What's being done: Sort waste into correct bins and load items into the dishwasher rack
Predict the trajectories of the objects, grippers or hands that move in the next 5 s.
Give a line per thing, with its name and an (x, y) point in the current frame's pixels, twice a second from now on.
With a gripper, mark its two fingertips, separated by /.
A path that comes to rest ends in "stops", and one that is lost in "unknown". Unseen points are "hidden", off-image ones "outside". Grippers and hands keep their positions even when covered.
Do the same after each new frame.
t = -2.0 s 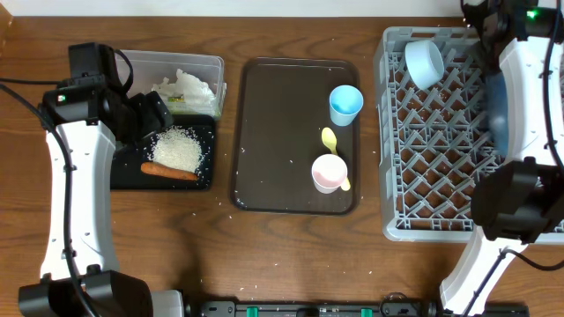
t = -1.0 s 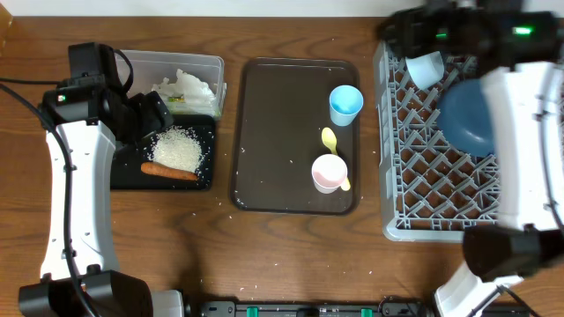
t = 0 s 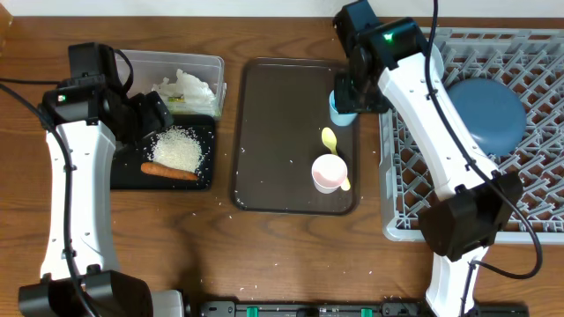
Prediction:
pink cup: (330, 173) (330, 173) (330, 173) (330, 173) (323, 175) (298, 136) (269, 78) (259, 71) (260, 70) (255, 65) (263, 63)
robot's left gripper: (125, 140)/(165, 118) (127, 134)/(167, 112) (231, 122)/(269, 118) (292, 162)/(325, 170) (304, 171)/(311, 173) (277, 135)/(278, 135) (253, 85)/(253, 84) (245, 80)/(245, 80) (249, 80)/(249, 80) (246, 79)/(246, 79) (250, 83)/(249, 77)
robot's right gripper: (345, 111)/(366, 111) (341, 126)/(361, 124) (365, 99)/(386, 100) (398, 93)/(418, 97) (397, 94)/(418, 97) (359, 87)/(376, 87) (288, 73)/(296, 63) (282, 75)/(287, 49) (269, 82)/(270, 59) (264, 81)/(262, 60) (277, 69)/(274, 48)

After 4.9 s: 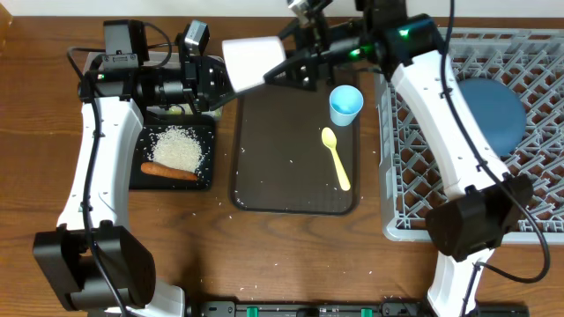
pink cup: (253, 63) (304, 65) (361, 85) (426, 129) (425, 166) (420, 167) stops
robot's left gripper: (250, 83)/(249, 78) (249, 83)/(249, 77) (227, 101)/(234, 94) (203, 116)/(213, 108) (178, 125)/(191, 118) (175, 126)/(188, 119) (188, 117)/(208, 109) (266, 90)/(292, 89) (320, 88)/(348, 93) (325, 98)/(336, 100) (325, 108)/(326, 108)
robot's right gripper: (268, 76)/(265, 54) (295, 61)/(300, 47) (387, 98)/(413, 94) (419, 129)/(450, 130) (414, 163)/(442, 165) (408, 165)/(435, 167) (400, 160)/(444, 163) (419, 110)/(470, 116) (420, 112)/(470, 118) (420, 113)/(469, 118) (418, 109)/(467, 113)

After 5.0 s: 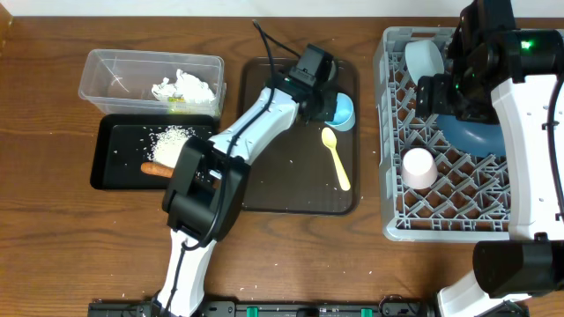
light blue cup: (338, 112) (297, 73) (281, 57) (286, 56) (296, 57) (309, 55) (365, 60) (430, 116) (448, 143) (466, 170) (467, 182)
robot's left gripper: (325, 108)/(326, 108) (275, 72)/(276, 71) (270, 62)/(270, 62) (268, 58)/(269, 57) (284, 64)/(284, 64) (284, 65)/(284, 63) (281, 63)/(283, 59) (243, 87)/(252, 82) (215, 102)/(225, 98) stops
robot's right gripper: (418, 109)/(467, 113) (360, 64)/(395, 59) (312, 62)/(331, 42) (293, 76)/(305, 47) (287, 78)/(289, 47) (291, 73)/(292, 49) (365, 60)/(377, 52) (419, 118)/(441, 122) (473, 157)/(504, 168) (464, 171)/(491, 182) (453, 169)/(491, 186)

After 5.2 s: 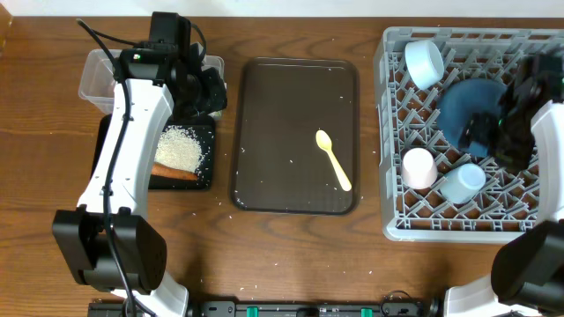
yellow spoon: (333, 159) (333, 159) (333, 159) (333, 160) (331, 163) (329, 158) (378, 120) (409, 92) (402, 93) (396, 100) (396, 100)
robot's left gripper: (214, 106)/(225, 101) (201, 107)/(216, 101) (183, 116)/(200, 109) (182, 116)/(200, 109) (182, 116)/(200, 109) (176, 119)/(205, 106) (173, 120)/(209, 105) stops
robot's right gripper: (461, 141)/(498, 157) (350, 90)/(384, 85) (325, 139)/(341, 134) (324, 160)/(337, 156) (326, 158)/(327, 158) (325, 160)/(326, 160) (382, 108)/(382, 108) (410, 80)/(410, 80) (395, 86)/(415, 85) (405, 65)/(458, 60) (470, 104)/(545, 98)

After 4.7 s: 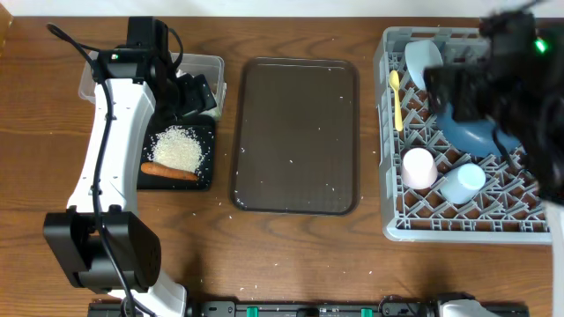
robot's left gripper: (172, 121)/(210, 104) (171, 121)/(210, 104) (172, 121)/(210, 104) (172, 121)/(210, 105) (172, 121)/(210, 105) (172, 121)/(210, 105) (153, 84)/(200, 76) (147, 131)/(198, 134) (147, 171)/(195, 172) (151, 178)/(198, 178) (153, 180)/(198, 180)
robot's right gripper: (427, 76)/(489, 69) (501, 107)/outside (437, 147)/(495, 145) (415, 178)/(463, 176) stops

